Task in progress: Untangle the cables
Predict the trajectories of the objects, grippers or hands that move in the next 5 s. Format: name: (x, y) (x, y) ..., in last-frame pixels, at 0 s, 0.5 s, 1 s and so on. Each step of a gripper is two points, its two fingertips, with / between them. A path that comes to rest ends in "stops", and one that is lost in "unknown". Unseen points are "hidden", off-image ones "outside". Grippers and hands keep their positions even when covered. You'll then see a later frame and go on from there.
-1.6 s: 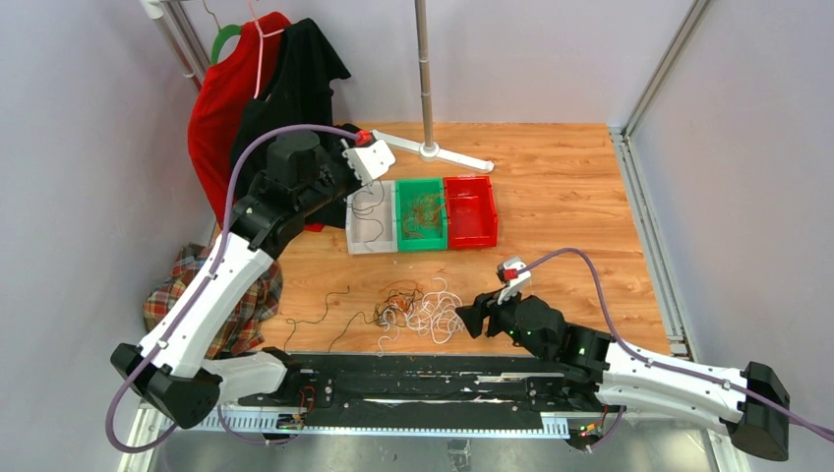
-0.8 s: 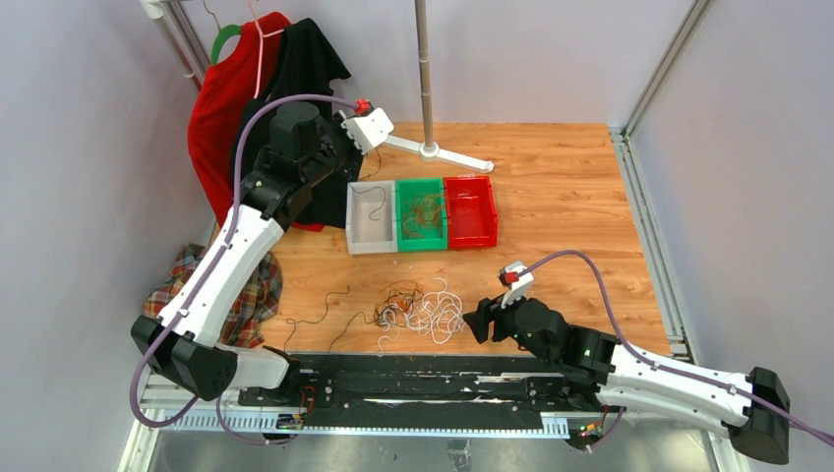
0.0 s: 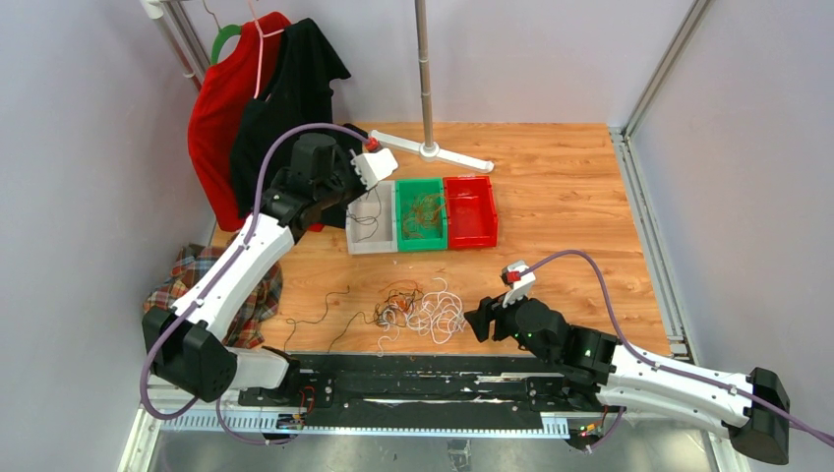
white cable: (426, 314) (426, 314) (426, 314) (426, 314) (426, 314) (426, 314) (426, 314) (426, 314) (426, 314) (423, 314) (416, 296)
thin orange cable: (403, 299) (403, 299) (403, 299) (403, 299) (403, 299) (403, 299) (403, 299) (403, 299) (403, 299) (402, 299) (393, 280)
robot's left gripper: (364, 179)/(364, 179) (365, 204)/(365, 204) (369, 198)/(369, 198) (369, 192)/(369, 192) (366, 208)/(369, 214) (356, 170)/(367, 194) (358, 212)/(364, 226) (354, 198)/(370, 227) (382, 277)/(382, 310) (396, 284)/(400, 304) (394, 265)/(394, 265)
robot's right gripper: (466, 312)/(487, 302) (466, 312)/(488, 302) (467, 313)/(489, 303) (468, 313)/(490, 302) (464, 308)/(486, 297) (466, 305)/(488, 294) (467, 307)/(487, 297) (464, 303)/(485, 292) (460, 300)/(484, 288) (450, 308)/(474, 296) (461, 286)/(461, 286)

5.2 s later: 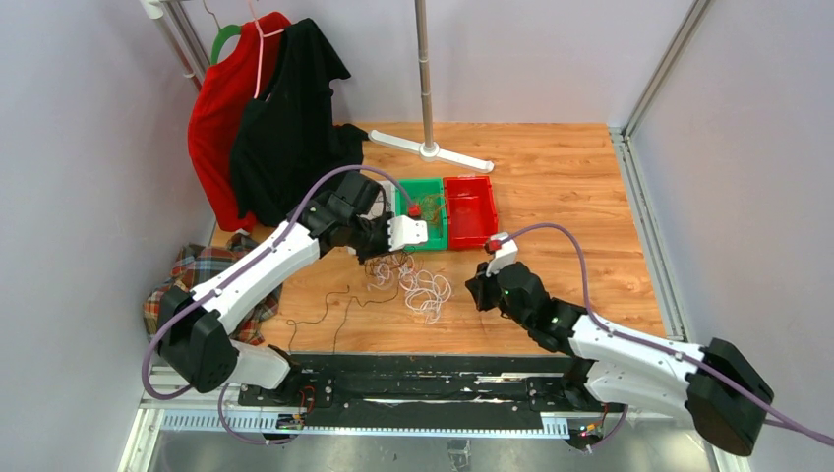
white cable: (413, 286) (407, 288) (401, 292) (404, 290) (451, 269) (502, 246) (486, 246) (446, 255) (427, 264) stops
long thin black cable: (349, 299) (348, 300) (344, 302) (344, 303) (342, 304) (340, 306) (354, 301) (370, 298) stops
thin orange cable: (388, 270) (384, 274) (380, 279) (379, 279) (369, 283) (361, 288) (375, 284) (390, 282) stops
robot's left gripper: (389, 252)/(389, 252) (386, 260)/(386, 261) (378, 271)/(378, 271) (379, 267)/(379, 267) (353, 267)/(353, 267) (339, 280)/(339, 280) (344, 250)/(342, 285) (388, 189)/(395, 233) (425, 199)/(434, 230) (424, 199)/(428, 205) (412, 198)/(412, 198)
robot's right gripper: (467, 282)/(467, 282) (439, 299)/(461, 290) (429, 294)/(442, 288) (432, 284)/(433, 284) (515, 247)/(516, 247) (597, 209)/(598, 209) (579, 155)/(580, 155) (476, 195)/(476, 194) (441, 219)/(442, 218) (442, 217)/(443, 216) (437, 222)/(457, 209)

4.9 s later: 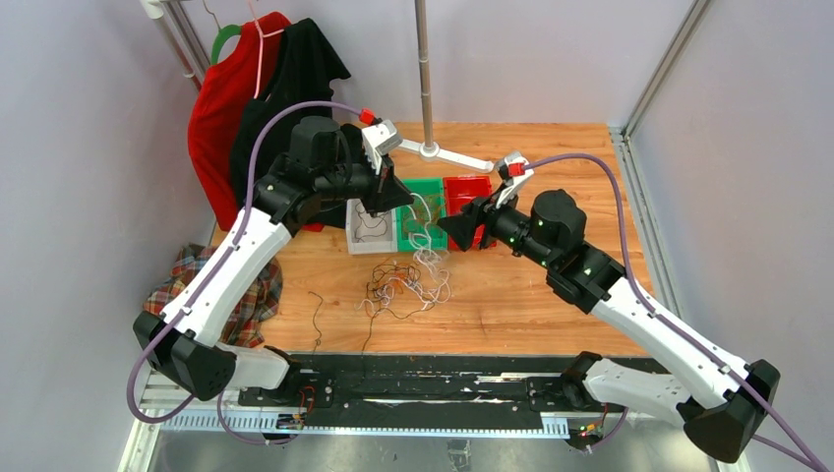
white cable: (422, 265) (417, 267) (415, 268) (417, 261) (417, 256) (406, 265) stops
robot's left gripper: (414, 198)/(414, 198) (406, 196)/(406, 196) (399, 176)/(399, 176) (388, 166)/(388, 166) (368, 140)/(368, 140) (363, 145)/(363, 145) (367, 157)/(367, 157) (364, 163)/(364, 163) stops
robot's right gripper: (438, 221)/(458, 209) (409, 232)/(430, 215) (402, 235)/(418, 222) (416, 267)/(425, 260) (446, 286)/(447, 285) (465, 278)/(473, 274) (414, 271)/(428, 255) (400, 268)/(414, 250) (397, 262)/(412, 243) (392, 252)/(405, 238) (385, 248)/(398, 236)

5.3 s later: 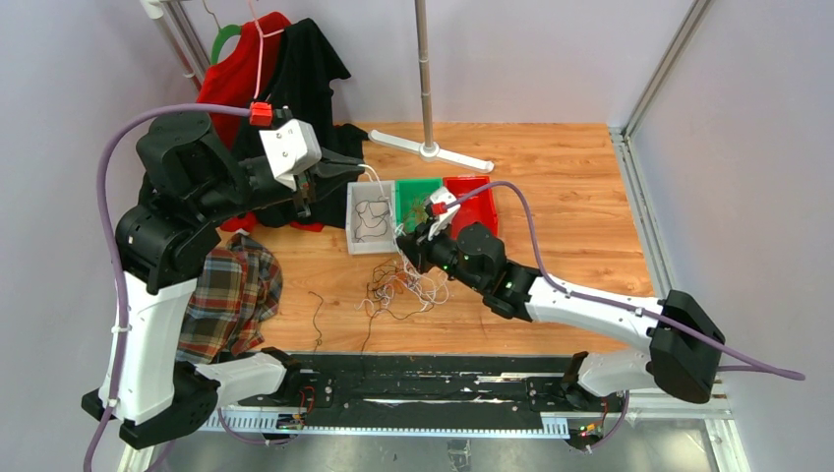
white cable: (407, 265) (414, 260) (421, 254) (430, 263) (440, 271) (451, 277) (456, 279) (456, 275) (453, 270) (445, 261) (441, 261)
long thin black cable: (373, 297) (373, 297) (373, 297) (376, 297) (380, 297) (387, 297) (389, 298) (389, 298) (387, 298) (385, 297) (393, 302)
thin orange cable: (394, 282) (394, 282) (394, 282) (396, 282) (400, 282) (407, 284) (410, 284) (410, 284) (411, 283) (412, 279) (424, 281)
robot's left gripper: (365, 166)/(365, 166) (338, 168)/(338, 168) (310, 157)/(310, 157) (302, 184)/(302, 184) (265, 225)/(265, 225) (312, 255)/(321, 289) (422, 241)/(420, 280) (483, 217)/(490, 253) (491, 244)/(494, 267) (487, 237)/(487, 237) (454, 182)/(454, 182)
robot's right gripper: (394, 240)/(396, 239) (469, 230)/(470, 230) (516, 238)/(516, 238) (610, 209)/(611, 209) (674, 213)/(674, 213) (585, 196)/(586, 196) (571, 195)/(572, 196) (561, 177)/(561, 177) (555, 153)/(555, 153) (551, 161)/(553, 163) (480, 221)/(494, 215)

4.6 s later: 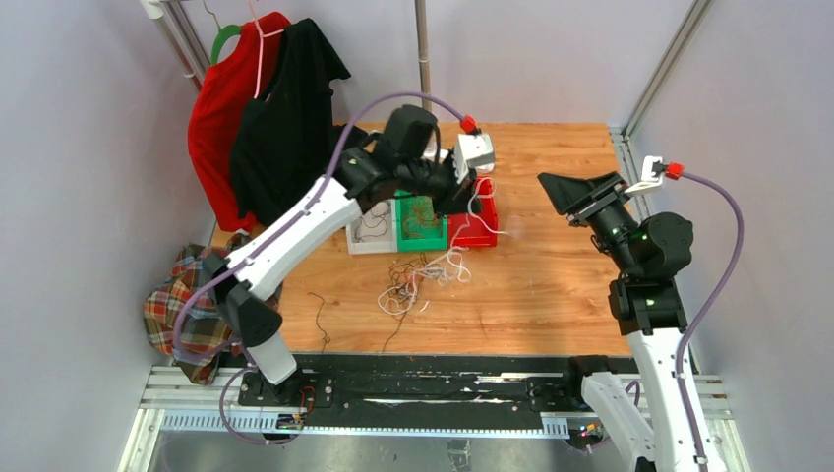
white cable: (443, 258) (440, 262) (436, 255) (430, 237) (416, 220) (402, 208) (390, 221) (379, 233) (386, 225) (394, 216) (407, 247)
long thin black cable: (384, 297) (397, 303) (402, 305) (406, 309) (410, 312) (412, 315) (409, 316) (405, 318) (409, 316) (413, 314) (424, 313)
thin orange cable: (412, 278) (429, 282) (438, 279) (438, 283) (432, 288) (425, 293) (416, 302) (409, 311) (425, 302) (443, 292) (437, 294)
robot's left gripper: (482, 210)/(482, 210) (451, 186)/(451, 186) (444, 196)/(444, 196) (429, 166)/(429, 166) (394, 103)/(394, 103) (383, 108)/(383, 108) (381, 121)/(381, 121) (376, 126)/(376, 126) (369, 119)/(369, 119) (338, 100)/(338, 100) (383, 191)/(387, 200)
robot's right gripper: (540, 174)/(547, 178) (455, 240)/(470, 226) (427, 233)/(436, 224) (419, 257)/(425, 252) (432, 288)/(444, 280) (438, 272)/(453, 259) (415, 278)/(429, 264) (389, 282)/(399, 269) (389, 281)/(394, 277) (449, 270)/(449, 269) (461, 262)/(462, 261)

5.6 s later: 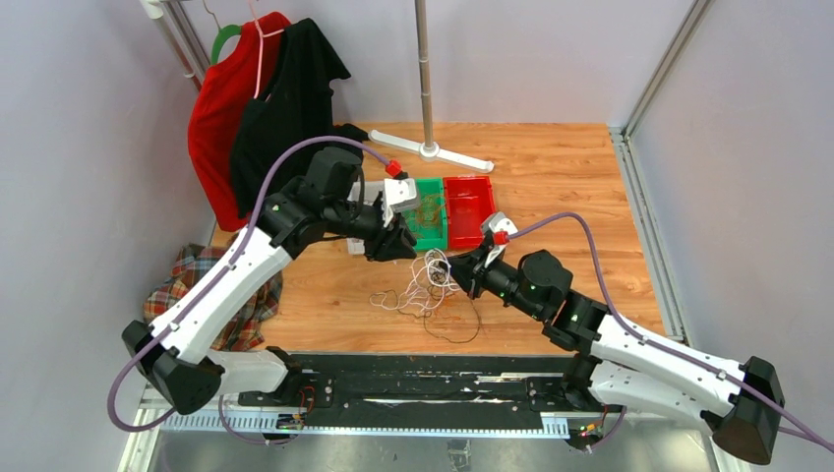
white cable: (421, 286) (420, 287) (418, 288) (416, 293) (419, 323) (420, 325) (420, 328) (432, 324) (462, 309) stops
long thin black cable: (438, 312) (435, 312) (433, 312) (432, 313) (440, 309) (437, 311) (434, 314) (445, 309) (470, 295) stops
thin orange cable: (427, 299) (426, 300) (423, 301) (422, 303) (427, 319) (427, 319) (431, 318) (447, 314) (482, 301) stops
robot's left gripper: (415, 244)/(417, 254) (430, 257)/(430, 260) (427, 256)/(428, 265) (423, 260)/(423, 260) (408, 254)/(408, 254) (397, 289)/(396, 307) (411, 299)/(409, 318) (434, 303)/(434, 304) (389, 274)/(389, 275) (433, 270)/(432, 293) (474, 251)/(474, 270)
robot's right gripper: (440, 261)/(441, 260) (433, 260)/(434, 259) (425, 260)/(426, 259) (422, 262)/(424, 259) (443, 261)/(459, 248) (441, 322)/(459, 307) (447, 316)/(452, 312) (466, 301)/(467, 301) (499, 273)/(500, 273) (471, 264)/(472, 264) (473, 243)/(474, 242)

